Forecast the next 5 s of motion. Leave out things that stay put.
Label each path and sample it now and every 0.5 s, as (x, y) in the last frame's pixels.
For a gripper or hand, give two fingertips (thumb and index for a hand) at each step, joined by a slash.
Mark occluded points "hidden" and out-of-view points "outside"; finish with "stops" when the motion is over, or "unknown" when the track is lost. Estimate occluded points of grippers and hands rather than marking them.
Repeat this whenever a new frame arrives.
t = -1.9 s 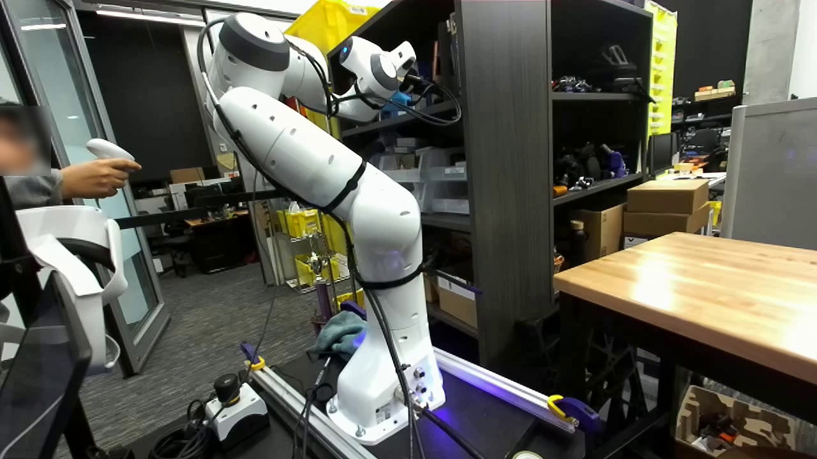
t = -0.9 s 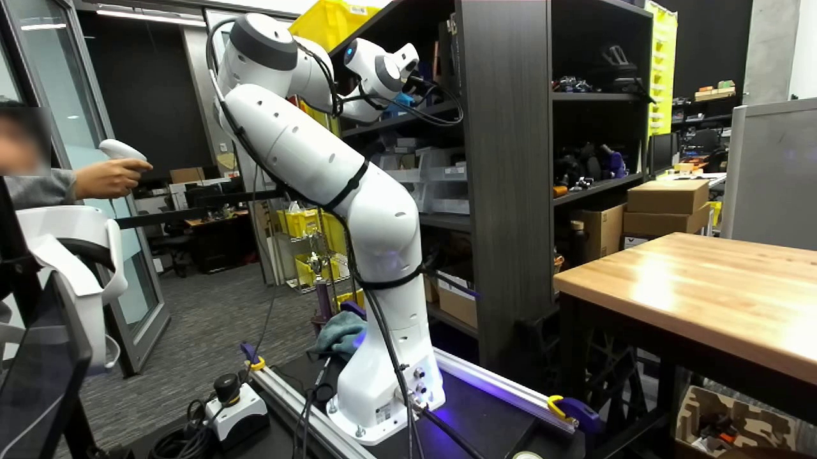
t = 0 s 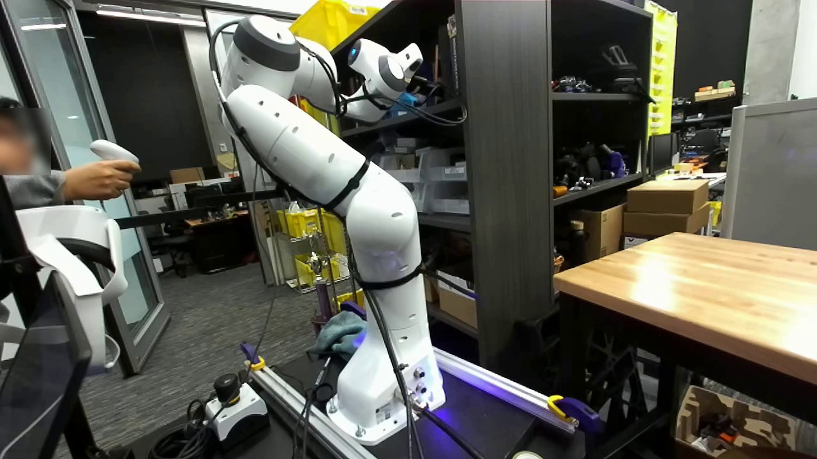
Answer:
white VR controller: (111, 164) (88, 161) (64, 156) (49, 153) (53, 158) (59, 161) (59, 162) (23, 147) (5, 137) hidden hidden
human hand: (116, 161)/(140, 168) (94, 156)/(118, 165) (71, 151)/(96, 160) (58, 149)/(82, 159) (61, 154)/(85, 164) (66, 158)/(90, 168) (65, 158)/(88, 168) (28, 140)/(51, 150) (6, 135)/(27, 144) (1, 140)/(12, 148) outside
gripper: (447, 95)/(441, 95) (446, 95)/(443, 95) (447, 94)/(444, 94) (450, 90)/(446, 90) (451, 88)/(448, 88) (448, 92)/(444, 92) (447, 92)/(443, 92) (445, 91)/(442, 91) (438, 84)/(434, 84) (439, 81)/(435, 81) (444, 79)/(440, 79)

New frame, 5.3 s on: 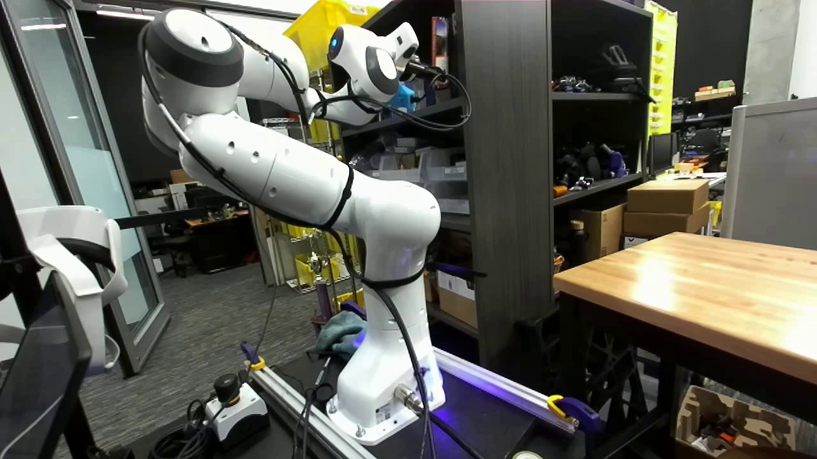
orange and white book: (440, 47) (449, 32) (466, 28) (485, 26) (498, 25) (519, 29) (542, 35) (561, 46) (567, 66) (569, 90) (569, 113)
gripper: (445, 78)/(441, 77) (443, 67)/(439, 67) (454, 63)/(449, 62) (475, 58)/(470, 57) (486, 57)/(482, 56) (508, 61)/(504, 61) (530, 63)/(526, 63) (549, 74)/(545, 73) (556, 93)/(552, 92) (556, 116)/(552, 115) (556, 137)/(552, 136)

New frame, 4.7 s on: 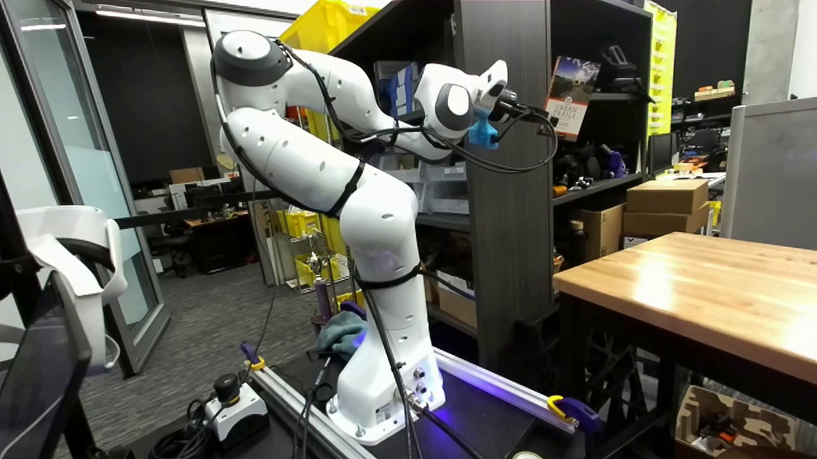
orange and white book: (569, 98) (569, 121) (580, 131) (591, 140) (605, 148) (618, 153) (624, 160) (625, 170) (626, 179) stops
gripper: (556, 123)/(553, 122) (554, 144)/(551, 143) (558, 161)/(555, 160) (577, 165)/(573, 165) (591, 168)/(588, 168) (608, 172)/(604, 172) (612, 177)/(607, 178) (613, 190)/(609, 191) (615, 197)/(610, 198) stops

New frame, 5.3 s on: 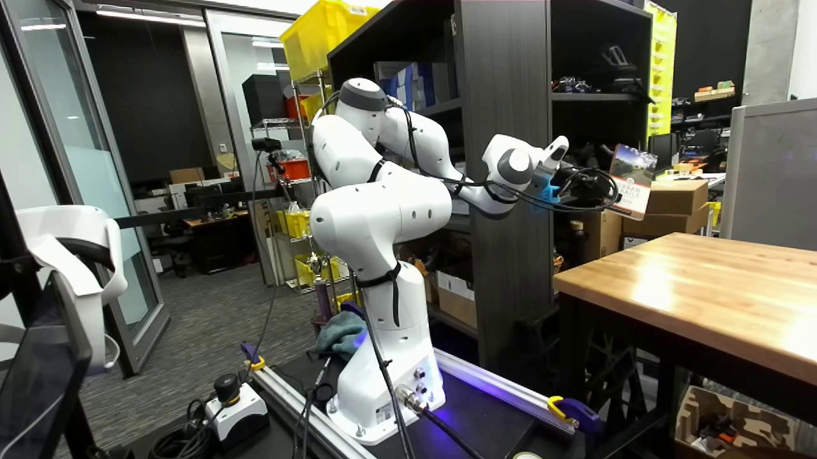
orange and white book: (629, 182) (621, 199) (613, 216) (602, 234) (602, 236) (599, 237) (589, 232) (629, 219) (677, 206) (672, 213) (649, 226)
gripper: (619, 197)/(615, 199) (605, 219)/(602, 220) (595, 223)/(593, 223) (600, 218)/(597, 219) (603, 216)/(600, 216) (600, 217)/(598, 217) (590, 218)/(588, 217) (599, 200)/(597, 198) (657, 189)/(654, 187) (690, 181)/(687, 178) (643, 206)/(640, 203)

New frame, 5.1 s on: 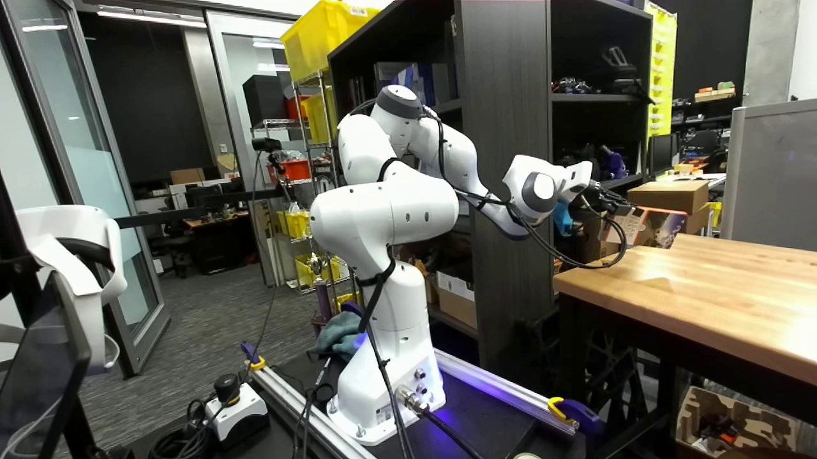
orange and white book: (646, 228) (635, 240) (649, 247) (656, 259) stops
gripper: (640, 210)/(637, 207) (632, 225)/(629, 223) (642, 238)/(639, 235) (650, 254)/(647, 250) (651, 261)/(645, 254) (651, 261)/(645, 253) (630, 215)/(617, 203) (622, 204)/(609, 192) (620, 200)/(607, 188) (617, 194)/(604, 181) (617, 194)/(604, 181)

